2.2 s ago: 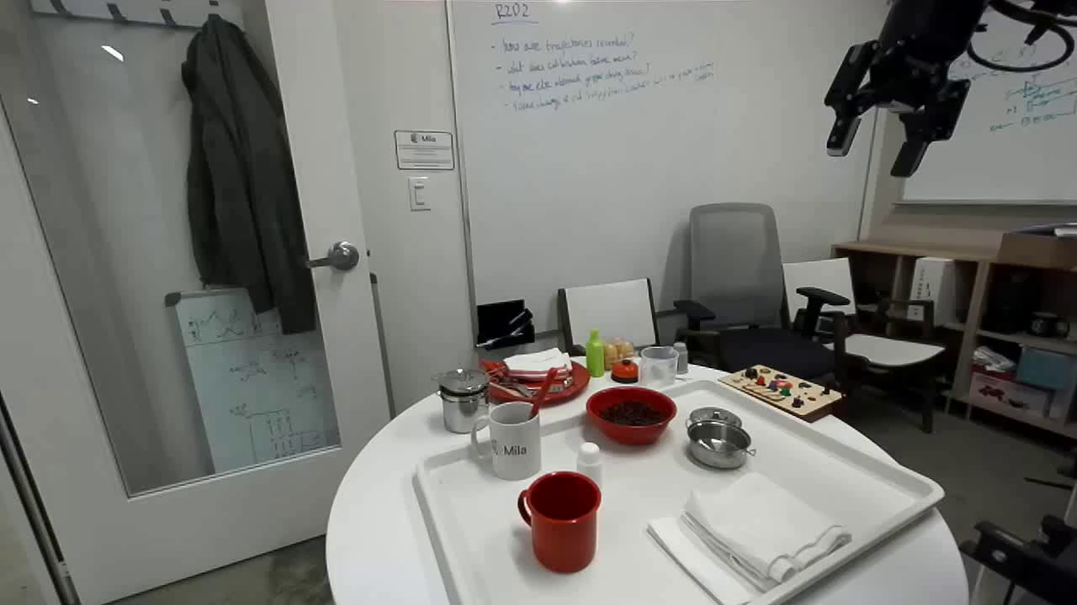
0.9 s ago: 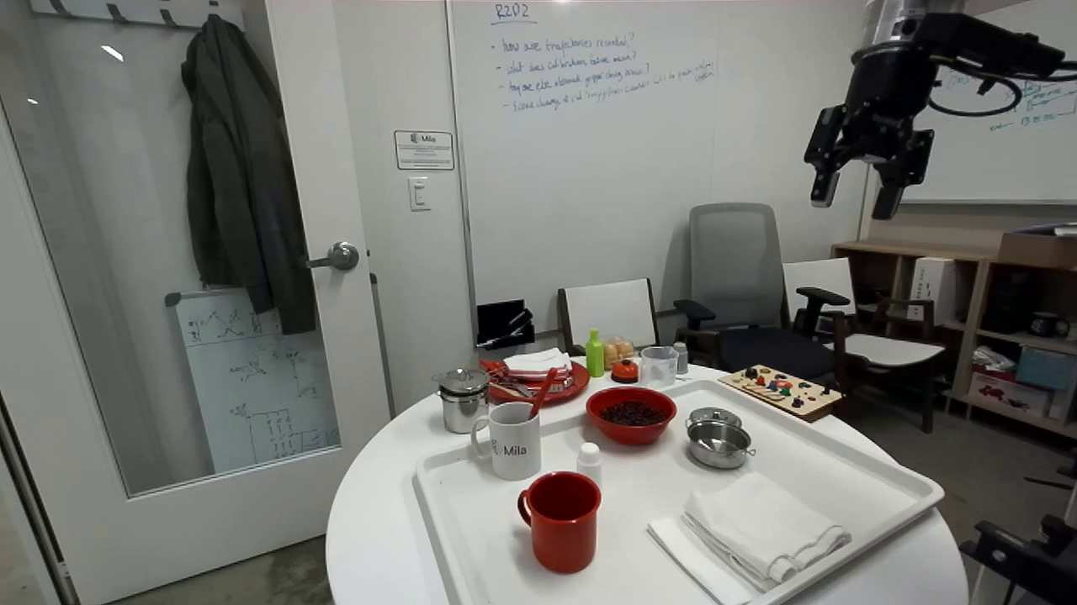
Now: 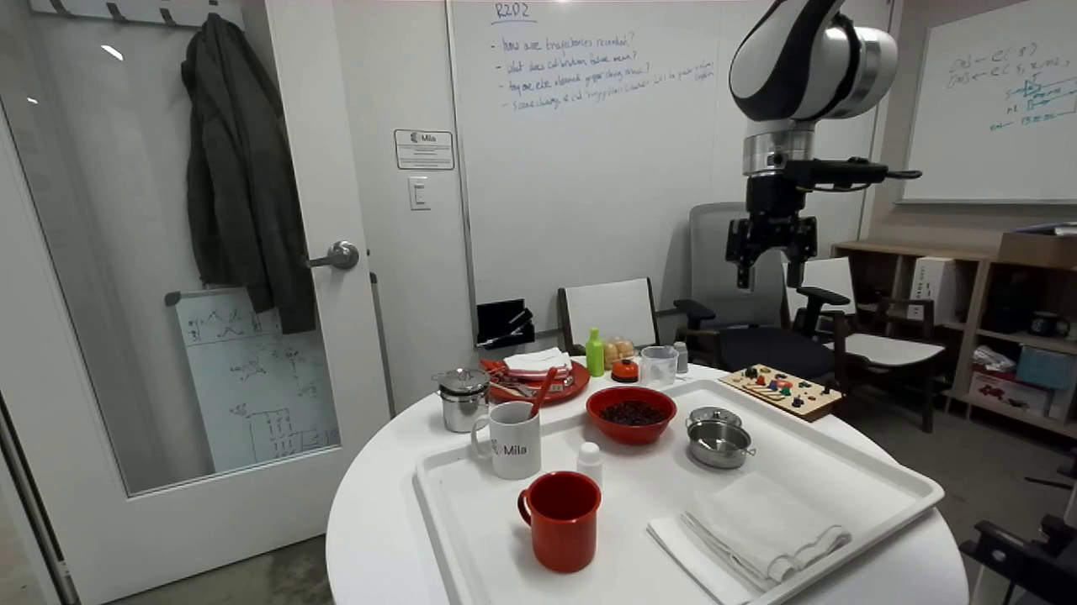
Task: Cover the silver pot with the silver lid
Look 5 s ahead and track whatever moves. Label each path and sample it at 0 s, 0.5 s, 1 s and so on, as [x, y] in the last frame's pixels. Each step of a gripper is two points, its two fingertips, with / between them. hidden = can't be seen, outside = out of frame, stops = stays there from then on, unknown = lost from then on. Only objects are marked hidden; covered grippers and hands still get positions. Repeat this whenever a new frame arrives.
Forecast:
gripper: [792, 288]/[748, 294] [762, 307]/[719, 313] [768, 328]/[724, 335] [769, 336]/[725, 343] [760, 371]/[715, 380] [754, 383]/[708, 391] [749, 383]/[705, 391] [744, 385]/[701, 394] [743, 392]/[700, 401] [743, 397]/[700, 406] [740, 402]/[698, 410]

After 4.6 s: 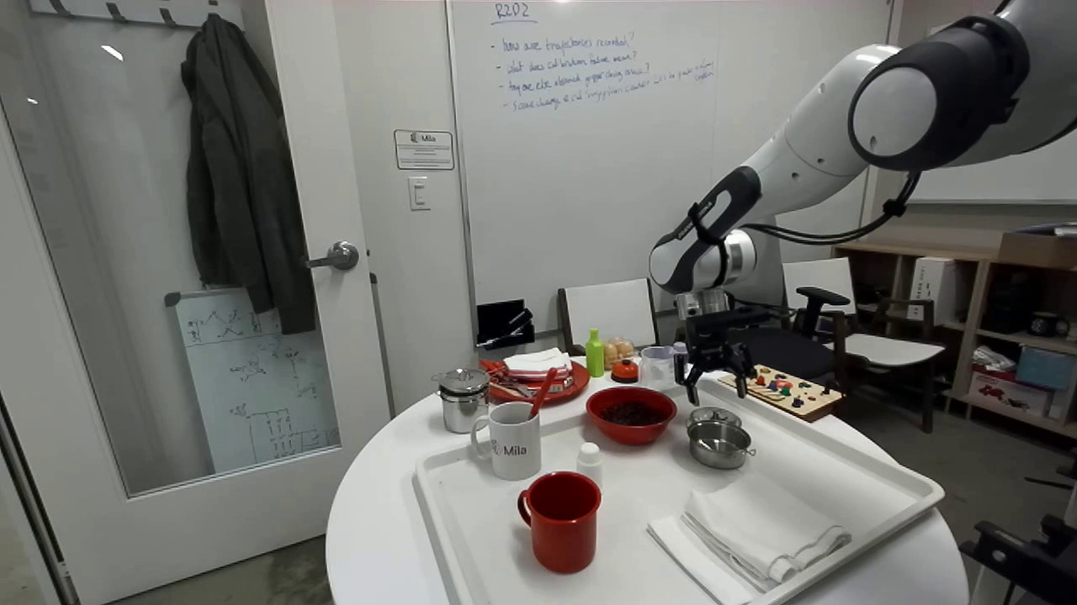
silver lid: [714, 418] [714, 418] [714, 418] [714, 418] [714, 418] [710, 409] [703, 390] [697, 372] [707, 379] [718, 386] [724, 390]
gripper: [742, 398]/[700, 407] [740, 403]/[697, 412] [740, 406]/[699, 413] [730, 411]/[707, 415] [722, 412]/[714, 413] [719, 408]/[710, 409] [708, 381]/[699, 382] [703, 364]/[695, 366] [713, 371]/[704, 373] [728, 384]/[718, 385] [731, 383]/[721, 385]

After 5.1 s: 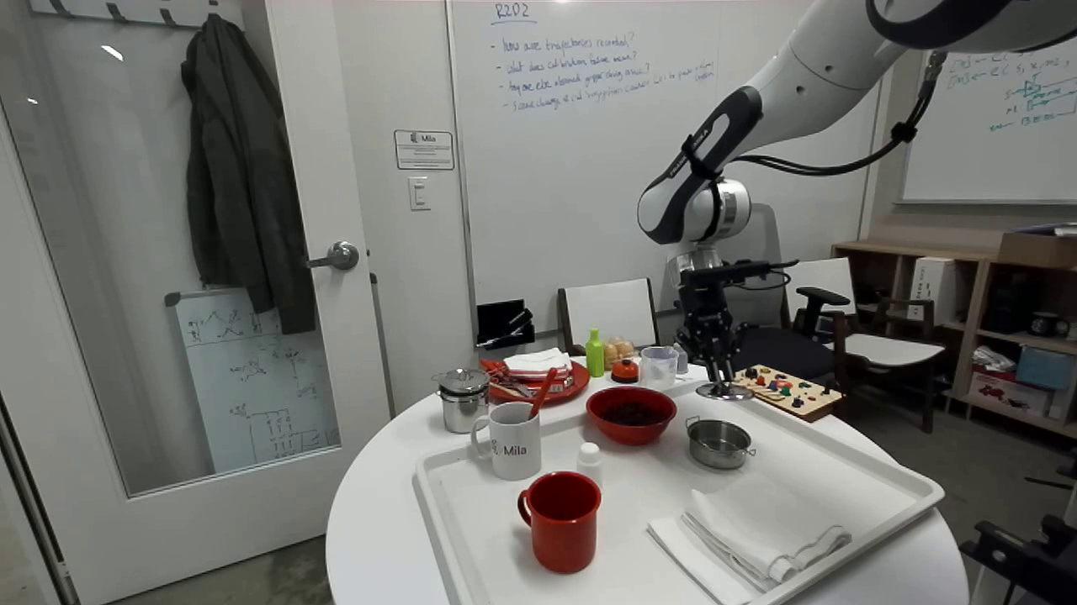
silver lid: [724, 390] [724, 404] [722, 415] [725, 425] [723, 429] stops
gripper: [731, 383]/[721, 385] [730, 396]/[720, 398] [727, 407]/[717, 409] [730, 416]/[720, 418] [727, 418]/[717, 421] [723, 420]/[714, 422] [726, 424]/[715, 427] [726, 426]/[716, 428] [725, 425]/[715, 427] [730, 423]/[708, 428] [741, 412]/[692, 422]

